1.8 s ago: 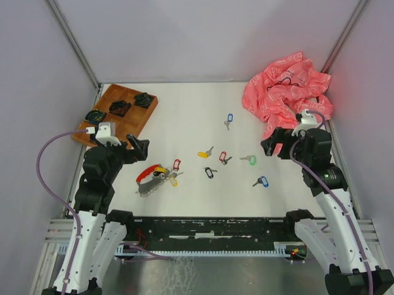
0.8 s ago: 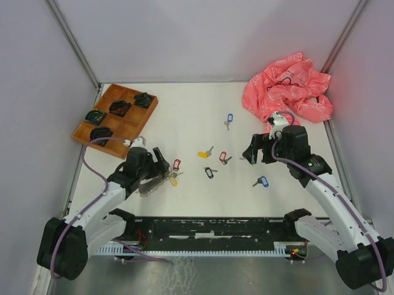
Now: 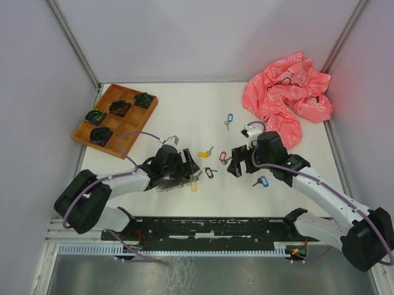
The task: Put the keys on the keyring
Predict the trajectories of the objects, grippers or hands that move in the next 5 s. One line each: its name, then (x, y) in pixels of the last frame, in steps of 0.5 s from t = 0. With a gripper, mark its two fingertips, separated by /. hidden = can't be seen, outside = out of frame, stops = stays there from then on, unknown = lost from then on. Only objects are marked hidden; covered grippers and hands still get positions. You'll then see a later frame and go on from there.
large keyring with red handle: (175, 179) (184, 174) (187, 173) (189, 171) (191, 170) (190, 171) (190, 171) (189, 170) (189, 172) (190, 176) (191, 176)
key with black tag: (210, 172) (211, 172) hidden hidden (220, 170) hidden hidden (220, 170) stops
robot's left gripper: (184, 171)/(198, 168) (192, 164)/(204, 161) (170, 162)/(178, 160) (170, 172)/(176, 171) (172, 175)/(178, 174) (172, 176)/(178, 175) (172, 176)/(178, 175) (171, 171)/(177, 169) (177, 169)/(185, 167) (184, 179)/(191, 178) (180, 165)/(189, 166)
robot's right gripper: (228, 169)/(244, 162) (216, 181)/(230, 171) (201, 182)/(211, 173) (204, 174)/(213, 167) (207, 169)/(214, 162) (204, 176)/(208, 171) (205, 172)/(206, 170) (203, 166)/(203, 166) (198, 161)/(198, 161) (196, 166)/(196, 166) (200, 164)/(200, 164)

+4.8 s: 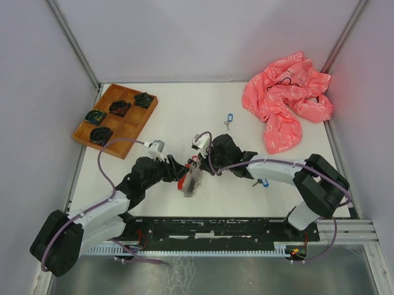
robot's left gripper: (180, 168)/(188, 168) (181, 170)/(189, 170) (182, 176)/(187, 176) (180, 177)/(185, 177) (180, 177)/(186, 177) (181, 176)/(186, 176) (181, 176)/(186, 176) (182, 164)/(186, 164) (182, 153)/(187, 156) (184, 156)/(188, 160) (192, 164)/(194, 166)
robot's right gripper: (200, 167)/(200, 167) (200, 168)/(200, 168) (207, 173)/(210, 170) (206, 173)/(210, 169) (207, 175)/(210, 171) (206, 175)/(207, 173) (206, 173)/(206, 173) (198, 163)/(198, 163) (195, 156)/(195, 156) (196, 159)/(196, 159) (197, 161)/(197, 161)

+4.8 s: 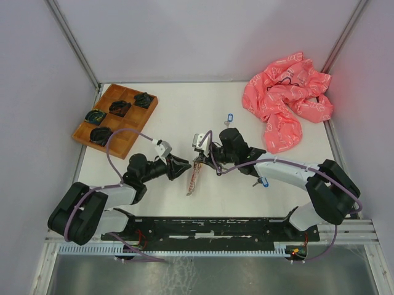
large keyring with red handle: (195, 178) (195, 179) (194, 179) (194, 177) (194, 163) (196, 150) (194, 136) (192, 135) (194, 139) (195, 143) (196, 145)
robot's left gripper: (189, 162)/(191, 165) (193, 162)/(194, 164) (196, 165)/(196, 165) (194, 164)/(194, 164) (191, 153)/(191, 153) (190, 138)/(190, 138) (192, 121)/(192, 121) (190, 121)/(190, 121) (189, 124)/(189, 124) (192, 128)/(192, 128) (193, 130)/(193, 130)
robot's right gripper: (197, 160)/(197, 160) (196, 161)/(196, 161) (196, 163)/(196, 163) (199, 162)/(200, 155) (200, 151)/(212, 132) (201, 136)/(217, 120) (213, 130)/(226, 112) (208, 127)/(216, 106) (199, 127)/(200, 108) (195, 131)/(195, 122) (194, 131)/(194, 129)

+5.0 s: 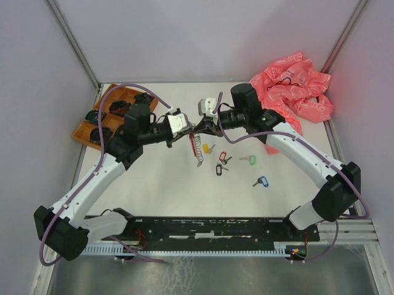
large keyring with red handle: (196, 146) (194, 142) (196, 129) (197, 131) (196, 132) (193, 134) (190, 135) (193, 136) (196, 139) (196, 140) (196, 142)
robot's left gripper: (193, 130)/(193, 130) (192, 128)/(193, 129) (188, 120)/(190, 126) (189, 119)/(191, 123) (191, 119)/(192, 122) (192, 122)/(192, 122) (187, 122)/(187, 122) (187, 120)/(187, 120) (192, 125)/(192, 125) stops
robot's right gripper: (194, 131)/(194, 130) (195, 128)/(195, 128) (196, 116)/(196, 116) (195, 115)/(195, 115) (194, 117)/(194, 117) (193, 121)/(193, 121) (197, 129)/(197, 111) (199, 127)/(198, 113) (197, 126)/(196, 117) (194, 126)/(193, 123) (193, 126)/(193, 126)

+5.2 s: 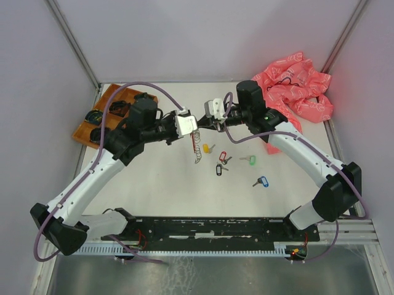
large keyring with red handle: (196, 143) (196, 143) (196, 142) (193, 142) (185, 141) (178, 139) stops
robot's left gripper: (191, 127)/(191, 129) (191, 127)/(191, 129) (192, 127)/(192, 127) (186, 128)/(186, 128) (177, 128)/(177, 128) (166, 129)/(166, 129) stops
robot's right gripper: (193, 126)/(193, 126) (193, 126)/(193, 126) (193, 125)/(193, 125) (200, 130)/(203, 118) (217, 151)/(230, 139) (217, 164)/(228, 157) (217, 165)/(223, 163) (218, 163)/(221, 162) (221, 161)/(221, 161) (228, 165)/(228, 165) (216, 171)/(221, 166)

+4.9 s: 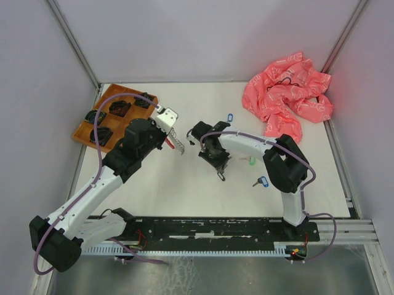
large keyring with red handle: (174, 140) (175, 140) (175, 140) (175, 140) (175, 140) (175, 140) (175, 140) (175, 140) (175, 141) (180, 144) (186, 149)
key with black tag: (221, 174) (220, 174) (220, 174) (220, 174) (220, 174) (220, 174) (220, 174) (220, 173) (219, 173) (218, 167) (217, 159)
robot's left gripper: (164, 128)/(164, 128) (164, 128)/(164, 128) (164, 128)/(164, 128) (164, 128)/(164, 128) (165, 129)/(165, 129) (165, 129)/(165, 129) (165, 129)/(165, 129) (165, 129)/(165, 129) (165, 129)/(165, 129) (166, 130)/(166, 130) (175, 137)/(175, 137)
robot's right gripper: (220, 171)/(223, 168) (216, 173)/(223, 165) (220, 168)/(224, 165) (218, 168)/(222, 166) (217, 168)/(220, 166) (218, 170)/(220, 169) (218, 169)/(220, 168) (218, 169)/(220, 167) (218, 169)/(219, 168) (219, 167)/(219, 167) (215, 157)/(215, 157)

